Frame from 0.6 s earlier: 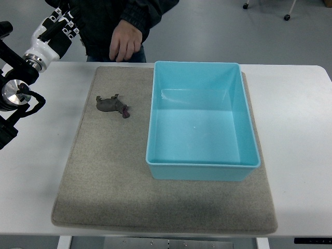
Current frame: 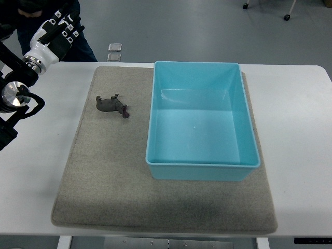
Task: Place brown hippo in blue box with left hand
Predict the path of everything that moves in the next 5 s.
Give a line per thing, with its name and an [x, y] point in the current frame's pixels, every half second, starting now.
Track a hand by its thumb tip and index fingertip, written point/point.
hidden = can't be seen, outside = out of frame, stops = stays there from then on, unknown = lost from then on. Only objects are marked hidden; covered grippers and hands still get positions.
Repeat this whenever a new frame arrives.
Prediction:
black and white robot hand: [78, 12]/[67, 4] [81, 14]/[69, 5] [83, 15]/[72, 7] [84, 16]/[74, 6] [90, 28]/[88, 10] [108, 76]/[112, 47] [110, 93]/[118, 67] [108, 104]/[119, 76] [104, 109]/[116, 80] [103, 112]/[116, 83] [107, 113]/[119, 90]

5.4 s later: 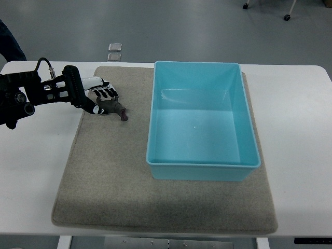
brown toy hippo: [112, 107] [112, 108] [141, 102] [169, 97] [196, 91] [201, 116] [206, 140] [204, 144] [201, 145] stops
black and white robot hand: [107, 112]/[118, 97] [111, 113]/[118, 100] [138, 107]/[147, 95] [165, 102]/[176, 89] [192, 97]/[205, 85] [193, 124]/[213, 106] [193, 152]/[221, 127] [175, 108]/[186, 85] [153, 50]/[142, 30] [112, 12]/[85, 1] [92, 28]/[68, 17]

